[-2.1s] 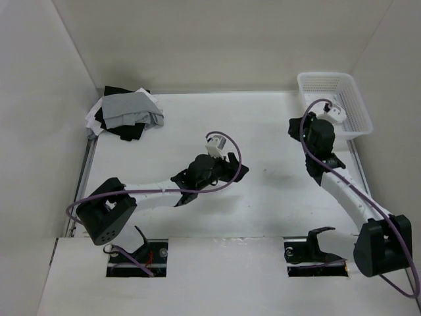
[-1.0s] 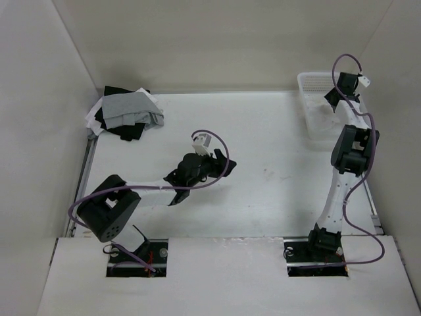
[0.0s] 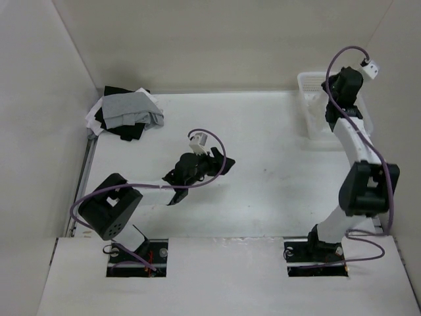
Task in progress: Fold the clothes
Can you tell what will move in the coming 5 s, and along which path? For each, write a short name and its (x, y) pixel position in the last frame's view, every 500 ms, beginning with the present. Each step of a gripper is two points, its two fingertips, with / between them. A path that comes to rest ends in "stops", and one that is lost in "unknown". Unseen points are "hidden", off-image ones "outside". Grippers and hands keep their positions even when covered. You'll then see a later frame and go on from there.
white tank top: (324, 115) (277, 146) (227, 181) (220, 185) (220, 185) (220, 183) (219, 175) (212, 172) (202, 163) (216, 160) (216, 160)
robot's left gripper: (223, 160)/(234, 161) (206, 139)/(216, 139) (180, 152)/(192, 148) (193, 175)/(204, 174) (205, 194)/(218, 200) (207, 193)/(209, 194) (197, 168)/(199, 168) (189, 144)/(191, 144) (169, 107)/(171, 107) (194, 123)/(201, 121) (181, 168)/(188, 166)
robot's right gripper: (332, 76)/(332, 76) (307, 69)/(307, 69) (217, 129)/(217, 129) (234, 136)/(234, 136) (251, 187)/(258, 190) (253, 191)/(255, 192) (255, 178)/(255, 178) (254, 160)/(254, 160) (255, 175)/(255, 175) (261, 175)/(261, 175) (259, 168)/(259, 168)

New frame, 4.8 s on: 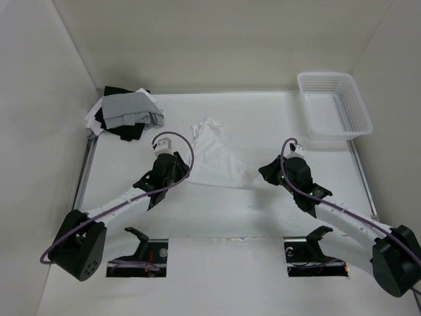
white tank top: (216, 160) (216, 160) (216, 160) (217, 160) (220, 158) (219, 165) (223, 138) (225, 106) (221, 132) (216, 169) (216, 170)
robot's left gripper: (181, 168)/(188, 166) (184, 179)/(190, 177) (182, 177)/(189, 176) (185, 177)/(187, 177) (163, 123)/(165, 122) (145, 109)/(148, 109) (166, 89)/(167, 88) (165, 70)/(167, 69) (171, 173)/(172, 172) (167, 175)/(169, 174) (174, 136)/(175, 135)
robot's right gripper: (259, 168)/(259, 168) (259, 170)/(259, 170) (258, 169)/(258, 169) (258, 168)/(258, 168) (275, 142)/(275, 142) (283, 119)/(283, 119) (271, 79)/(271, 79) (281, 84)/(281, 84) (263, 181)/(263, 181) (260, 191)/(260, 191) (265, 146)/(265, 146)

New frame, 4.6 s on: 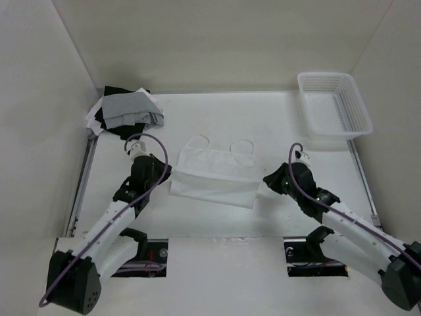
white tank top: (215, 176) (216, 169) (217, 162) (218, 160) (218, 160) (218, 160) (218, 160) (217, 160) (215, 164) (213, 167) (211, 170)
robot's left gripper: (168, 167)/(170, 166) (175, 132)/(178, 130) (169, 153)/(176, 148) (169, 171)/(176, 167) (169, 170)/(175, 166) (169, 168)/(175, 164) (172, 169)/(174, 167) (172, 157)/(173, 156) (152, 149)/(153, 148) (165, 159)/(167, 158) (175, 133)/(176, 132)
robot's right gripper: (264, 178)/(264, 178) (263, 141)/(263, 141) (259, 155)/(259, 155) (255, 181)/(262, 184) (254, 184)/(260, 187) (250, 183)/(255, 186) (252, 183)/(253, 184) (255, 178)/(255, 178) (270, 182)/(270, 182) (261, 172)/(261, 172) (253, 150)/(253, 150)

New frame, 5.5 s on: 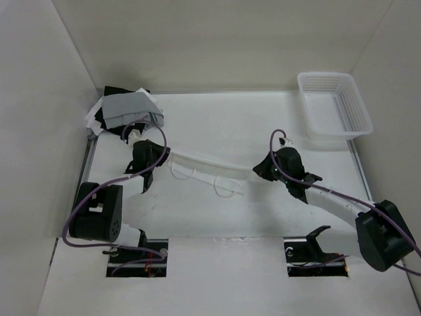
white tank top: (209, 171) (207, 173) (209, 177) (209, 178) (209, 178) (209, 178) (212, 181) (222, 184) (215, 179) (213, 176) (213, 176)
robot's left gripper: (168, 149)/(169, 148) (163, 155)/(164, 153) (157, 168)/(159, 164) (196, 152)/(200, 150) (183, 162)/(186, 160) (181, 164)/(185, 162) (186, 160)/(189, 158) (193, 167)/(197, 165) (184, 167)/(188, 165) (179, 167)/(183, 164) (183, 170)/(192, 167)
robot's right gripper: (253, 168)/(253, 168) (242, 190)/(242, 190) (244, 200)/(248, 201) (247, 186)/(255, 190) (242, 184)/(247, 187) (244, 186)/(249, 190) (252, 189)/(252, 189) (251, 180)/(251, 180) (213, 157)/(213, 157) (196, 162)/(203, 163) (257, 169)/(260, 170)

